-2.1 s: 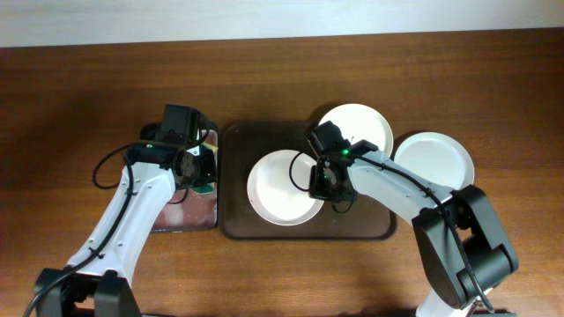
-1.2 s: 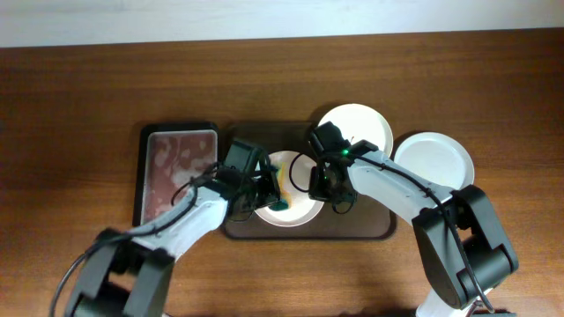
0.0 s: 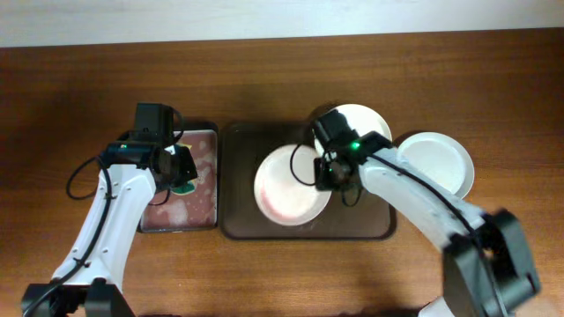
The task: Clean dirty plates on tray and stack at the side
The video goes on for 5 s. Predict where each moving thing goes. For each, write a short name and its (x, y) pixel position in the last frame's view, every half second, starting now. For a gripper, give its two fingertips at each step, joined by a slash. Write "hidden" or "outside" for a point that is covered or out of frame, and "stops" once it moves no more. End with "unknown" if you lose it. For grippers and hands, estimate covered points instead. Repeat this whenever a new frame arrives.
green and yellow sponge: (184, 170) (185, 172) (185, 172) (185, 172) (185, 172) (185, 172) (185, 172) (185, 172) (187, 172) (189, 172) (271, 171)
pale pink plate: (293, 185) (307, 153) (292, 147) (353, 150) (414, 152) (436, 162) (434, 168) stops
cream white plate: (354, 141) (354, 141) (354, 141) (354, 141) (354, 141) (354, 141) (354, 141) (326, 159) (306, 173) (305, 174) (299, 180)
robot's left gripper: (178, 174)/(178, 173) (179, 176)/(179, 176) (179, 176)/(179, 176) (179, 176)/(179, 176) (179, 176)/(179, 176) (179, 176)/(179, 176) (179, 177)/(179, 177) (179, 177)/(179, 177) (179, 177)/(179, 177) (186, 175)/(186, 175) (286, 170)/(287, 170)
robot's right gripper: (331, 179)/(331, 179) (349, 147)/(349, 147) (326, 142)/(326, 141) (361, 134)/(361, 134) (487, 170)/(487, 170) (434, 163)/(451, 177) (368, 169)/(384, 176) (329, 194)/(340, 197) (335, 151)/(353, 150) (340, 175)/(340, 175) (331, 186)/(331, 186)

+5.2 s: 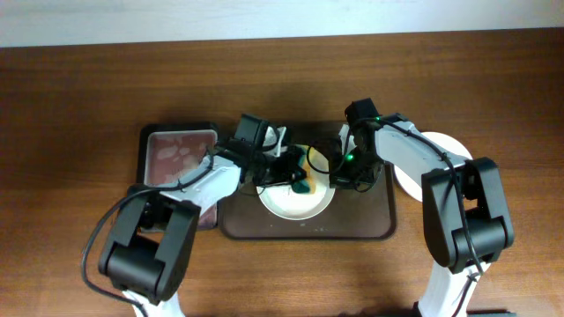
green and yellow sponge: (303, 171) (303, 174) (300, 174) (287, 178) (294, 188) (268, 172) (216, 172) (182, 176) (183, 180) (184, 178) (185, 173)
cream white plate: (296, 182) (295, 184) (293, 187) (290, 190) (291, 188) (295, 188) (320, 167) (329, 145) (327, 129) (357, 126) (389, 143)
robot's left gripper: (303, 174)/(303, 174) (273, 182)/(273, 182) (300, 178)/(300, 178) (285, 183)/(285, 183) (293, 193)/(293, 193) (265, 187)/(265, 187) (185, 167)/(185, 167) (180, 182)/(180, 182) stops
robot's right gripper: (331, 186)/(331, 186) (327, 188)/(327, 188) (329, 190)/(329, 190) (327, 191)/(327, 191) (327, 192)/(327, 192) (331, 193)/(331, 193) (355, 171)/(356, 171) (358, 142)/(358, 142) (352, 135)/(352, 135) (371, 121)/(371, 121) (435, 142)/(435, 142)

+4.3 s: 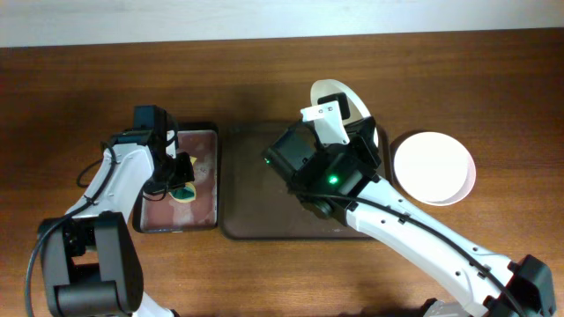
green and yellow sponge: (183, 180) (184, 175) (185, 171) stops
cream white plate: (345, 119) (377, 136) (409, 153) (434, 167) stops
robot's left gripper: (180, 182)/(180, 182) (180, 182)/(180, 182) (180, 182)/(180, 182) (173, 172)/(194, 168) (153, 190)/(187, 182) (137, 225)/(186, 218) (137, 225)/(187, 218) (137, 225)/(187, 218) (137, 225)/(187, 218) (139, 198)/(187, 197) (150, 201)/(197, 203)
robot's right gripper: (371, 121)/(371, 121) (383, 130)/(383, 130) (472, 181)/(472, 181) (402, 157)/(427, 168) (371, 167)/(415, 165) (391, 213)/(440, 207) (396, 192)/(445, 184) (391, 193)/(437, 188) stops

